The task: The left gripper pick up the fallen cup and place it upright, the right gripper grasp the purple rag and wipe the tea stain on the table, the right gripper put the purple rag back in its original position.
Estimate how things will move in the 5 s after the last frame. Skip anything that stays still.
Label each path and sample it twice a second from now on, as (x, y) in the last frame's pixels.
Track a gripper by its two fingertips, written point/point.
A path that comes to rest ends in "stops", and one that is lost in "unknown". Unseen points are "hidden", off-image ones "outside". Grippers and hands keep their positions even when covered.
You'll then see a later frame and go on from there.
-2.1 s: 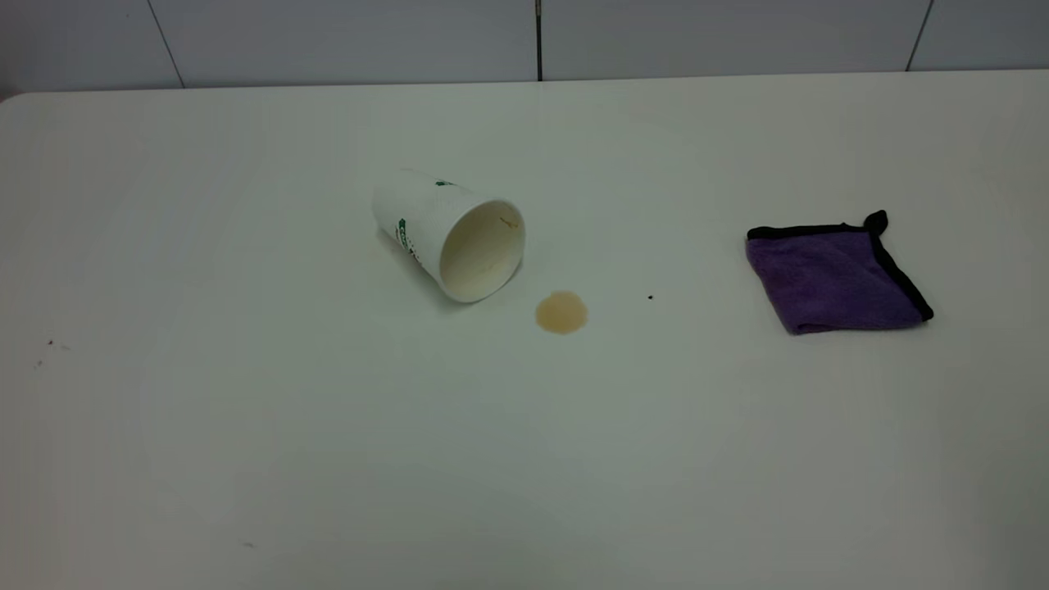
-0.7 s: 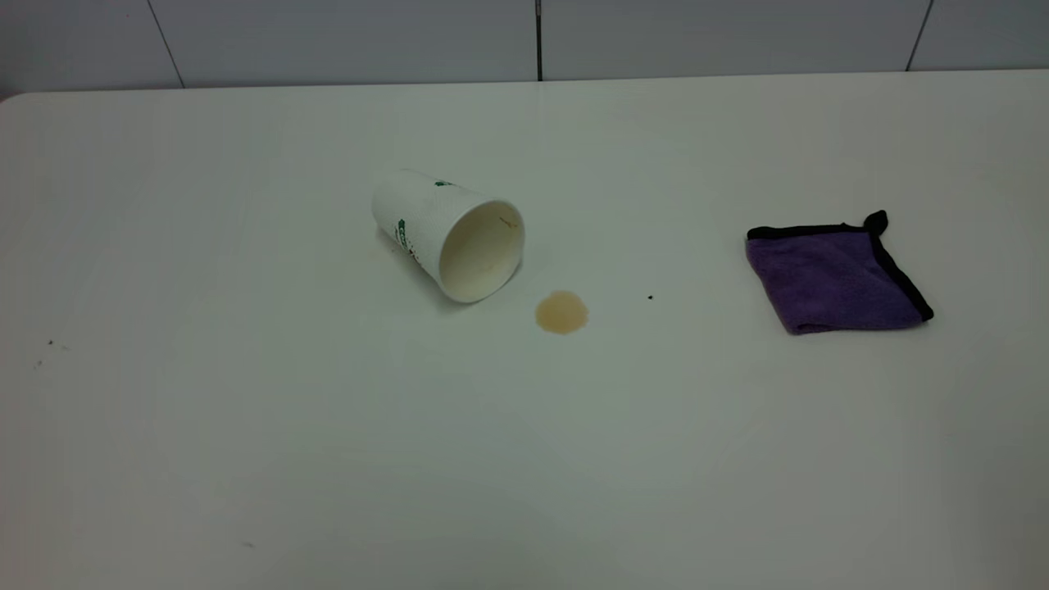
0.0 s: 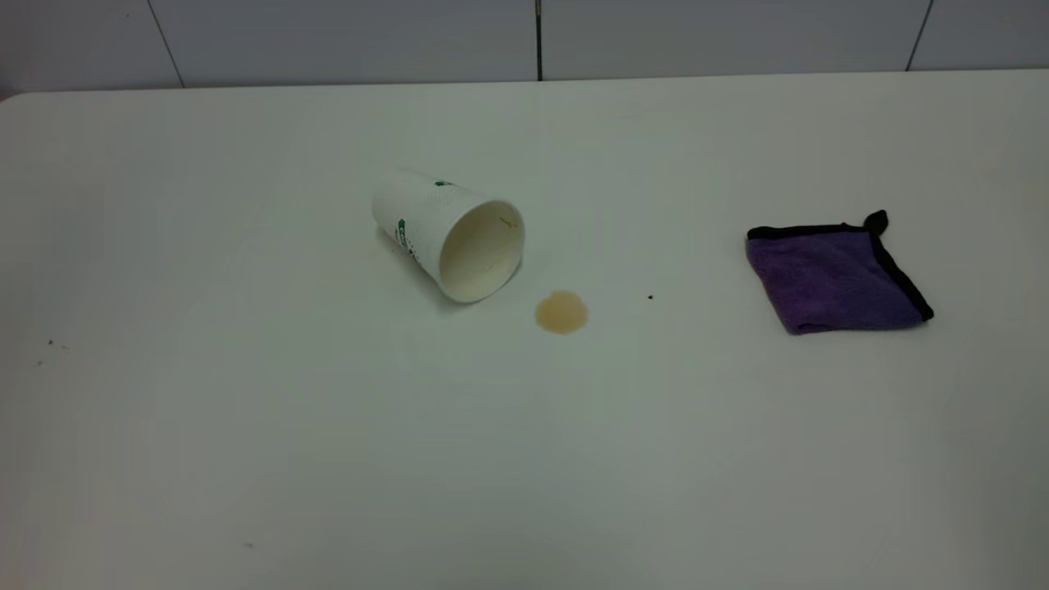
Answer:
white paper cup: (449, 236) (449, 236) (449, 236) (449, 236) (449, 236) (449, 236) (440, 226) (416, 189) (375, 167) (367, 174) (366, 187)
robot's left gripper: outside outside/(21, 71) (267, 156)/(319, 195) (477, 163)/(519, 210) (462, 168)/(502, 216) (451, 171)/(483, 221) (435, 168)/(461, 214) (417, 150)/(417, 150) (340, 123)/(340, 123) (303, 116)/(303, 116) (323, 160)/(326, 160)

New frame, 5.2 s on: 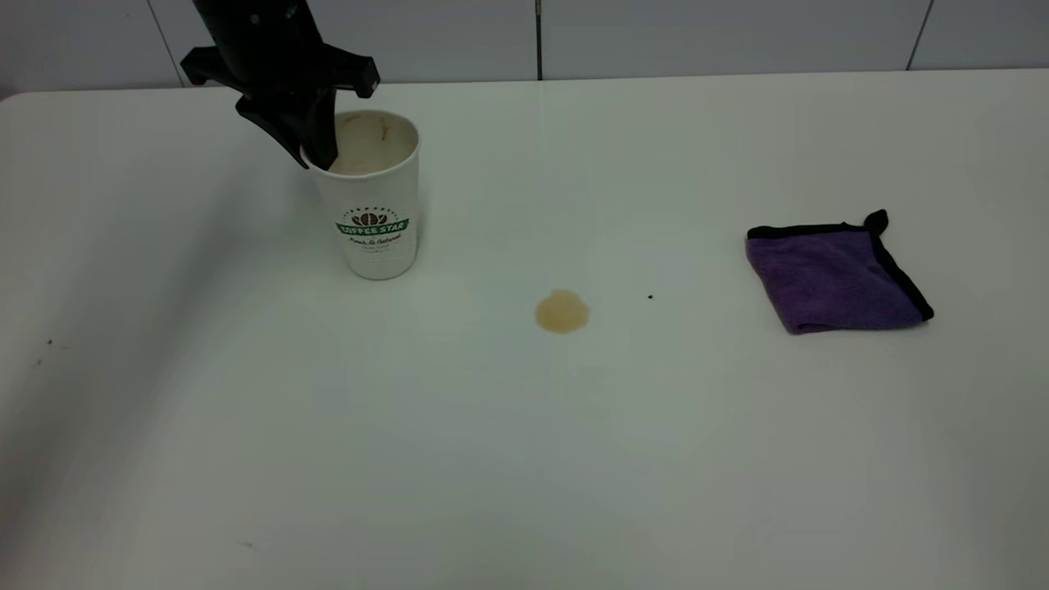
robot's left gripper: (317, 161)/(332, 163) (265, 39)/(316, 45) outside outside stops
robot's right gripper: outside outside outside outside outside outside outside outside outside outside (948, 93)/(1031, 79)

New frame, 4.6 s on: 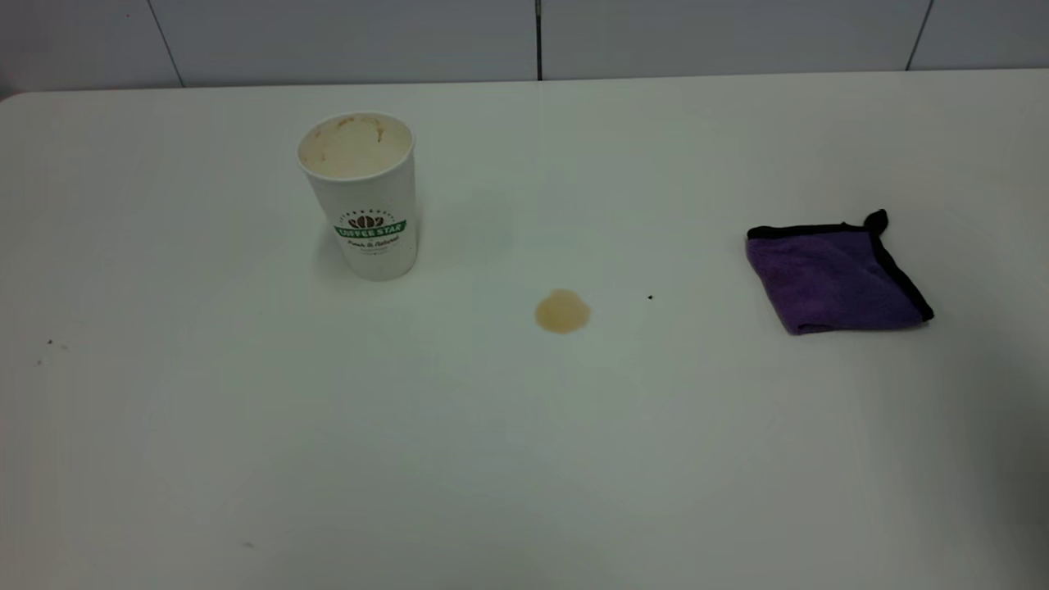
purple rag: (836, 277) (836, 277) (836, 277) (833, 278) (826, 280) (668, 277) (548, 352) (608, 351) (795, 276) (837, 270) (847, 268)
robot's right gripper: outside (932, 105)/(1013, 92) (823, 171)/(887, 157) (796, 244)/(852, 228) (802, 257)/(812, 253) (643, 239)/(647, 237) (505, 334)/(508, 330) (568, 336)/(571, 333) (792, 246)/(796, 244) (817, 242)/(834, 239) (795, 175)/(851, 167)

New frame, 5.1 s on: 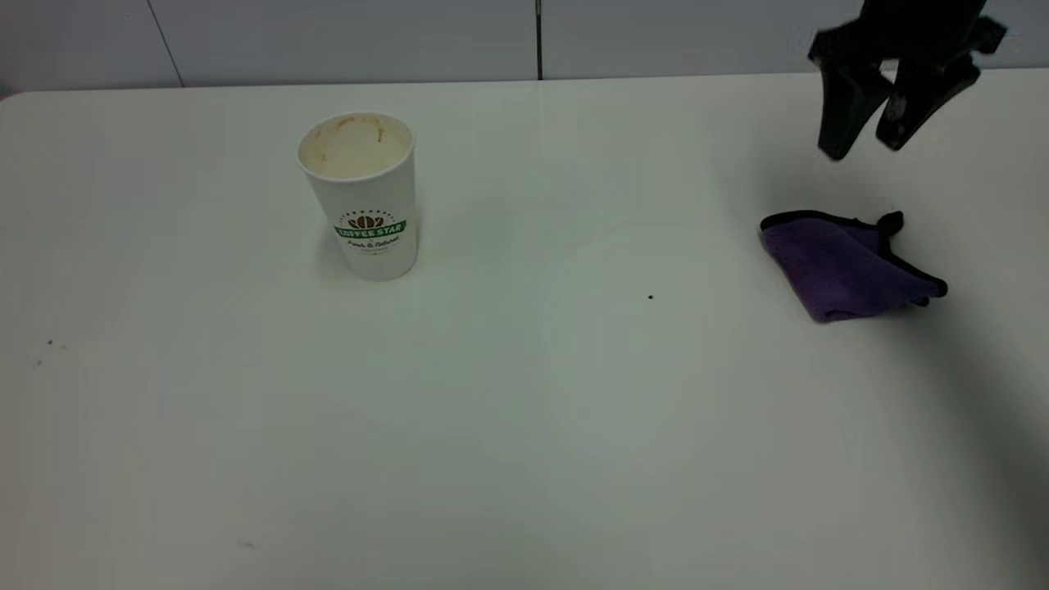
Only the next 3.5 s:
robot's right gripper: (801, 117)/(859, 111) outside outside outside stops

